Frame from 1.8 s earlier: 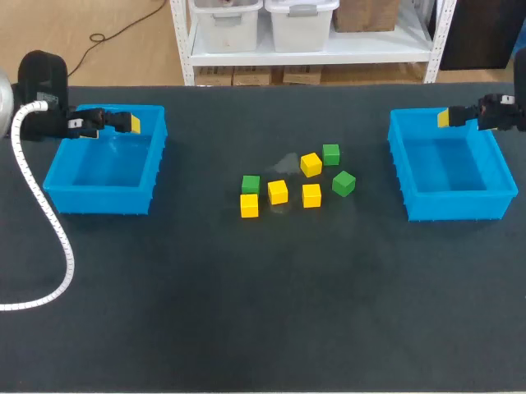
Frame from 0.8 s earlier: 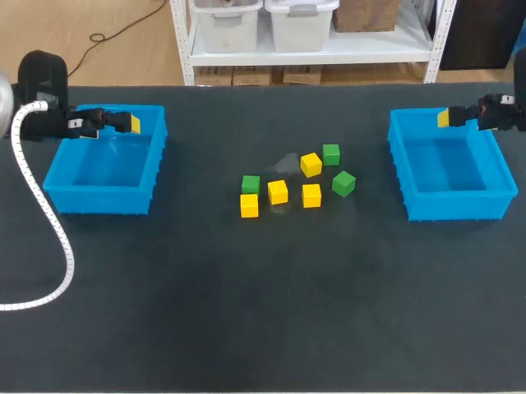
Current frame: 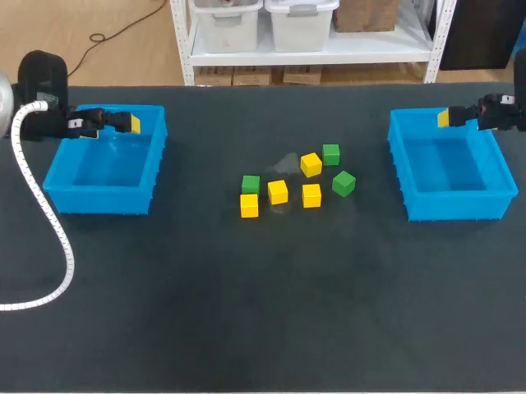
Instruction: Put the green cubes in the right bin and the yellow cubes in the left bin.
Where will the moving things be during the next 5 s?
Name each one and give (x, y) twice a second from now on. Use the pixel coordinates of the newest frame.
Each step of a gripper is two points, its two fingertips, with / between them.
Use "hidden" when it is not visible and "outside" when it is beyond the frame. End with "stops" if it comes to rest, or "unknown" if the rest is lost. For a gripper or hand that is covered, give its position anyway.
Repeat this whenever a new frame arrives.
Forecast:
green cube: (344, 183) (344, 183) (344, 183) (344, 183) (344, 183) (344, 183) (344, 183) (346, 175) (380, 139) (424, 145) (421, 180)
robot's right gripper: (442, 122)/(479, 125) (442, 122)/(479, 125) (394, 102)/(430, 84) (345, 143)/(379, 122) (333, 182)/(365, 160) (334, 194)/(365, 171) (336, 199)/(367, 175) (343, 191)/(355, 183) (371, 131)/(385, 124) (431, 141)/(448, 137) (390, 114)/(435, 99)

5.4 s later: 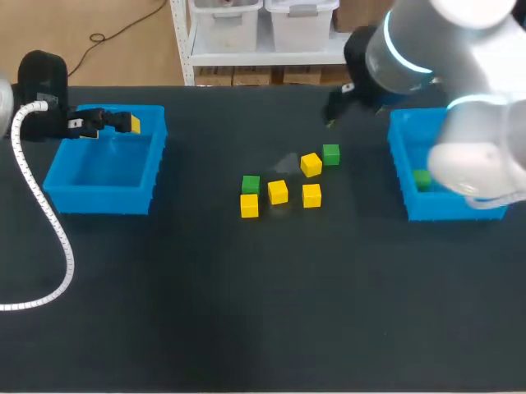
green cube: (330, 154) (330, 154) (330, 154) (331, 154) (332, 154) (335, 150) (348, 131) (405, 113) (445, 150) (477, 181) hidden
robot's right gripper: (332, 119)/(376, 106) (321, 147)/(361, 136) (321, 154)/(362, 144) (321, 152)/(362, 142) (322, 158)/(363, 147) (329, 152)/(348, 147) (330, 125)/(344, 122) (405, 102)/(422, 101) (425, 127)/(456, 125) (345, 97)/(392, 87) (273, 131)/(321, 122)

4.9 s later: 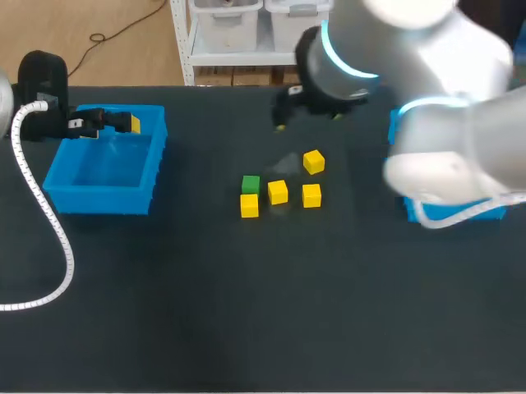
green cube: (251, 185) (251, 185) (251, 185) (251, 185) (251, 185) (254, 171) (259, 147) (316, 112) (411, 118) (444, 131) (440, 136)
robot's right gripper: (284, 125)/(332, 115) (241, 156)/(288, 148) (227, 178)/(274, 172) (221, 184)/(267, 177) (226, 188)/(271, 181) (236, 187)/(264, 183) (234, 163)/(249, 161) (308, 103)/(324, 105) (414, 108)/(430, 115) (440, 125)/(456, 132) (426, 121)/(461, 136)

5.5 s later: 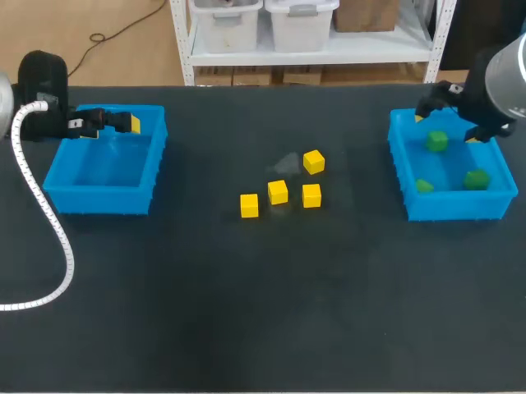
yellow cube: (249, 205) (249, 205) (249, 205) (249, 205) (249, 205) (249, 205) (244, 198) (212, 164) (149, 132) (127, 146) (131, 181)
robot's left gripper: (96, 133)/(135, 129) (136, 131)/(175, 141) (193, 150)/(220, 178) (230, 165)/(238, 200) (246, 175)/(247, 209) (247, 190)/(249, 223) (240, 201)/(244, 214) (210, 158)/(219, 169) (138, 113)/(152, 121) (111, 125)/(138, 138) (177, 107)/(214, 136)

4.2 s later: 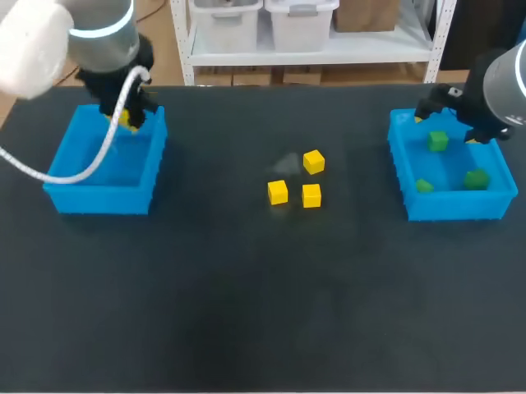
yellow cube: (124, 119) (129, 164) (131, 181) stops
yellow cube: (278, 192) (278, 192) (278, 192) (278, 192) (278, 192) (278, 192) (274, 188) (213, 141) (154, 112) (111, 154) (111, 176)
robot's left gripper: (115, 123)/(131, 130) (121, 108)/(160, 129) (210, 124)/(241, 155) (251, 153)/(267, 186) (267, 165)/(282, 198) (265, 172)/(280, 206) (268, 185)/(277, 200) (231, 140)/(241, 150) (145, 110)/(160, 117) (98, 141)/(125, 151) (150, 112)/(194, 134)

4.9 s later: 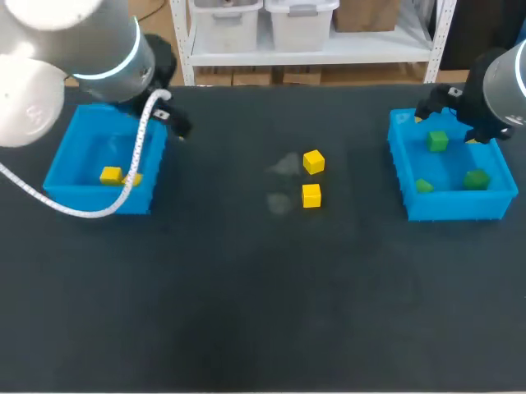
yellow cube: (311, 195) (311, 195) (311, 195) (311, 195) (311, 195) (311, 195) (307, 181) stops
robot's left gripper: (133, 115)/(178, 135) (225, 130)/(256, 160) (289, 167)/(302, 205) (299, 169)/(307, 204) (305, 176)/(314, 209) (299, 189)/(306, 206) (267, 154)/(267, 154) (263, 154)/(274, 171) (281, 157)/(302, 189) (291, 159)/(317, 187) (298, 176)/(316, 196)

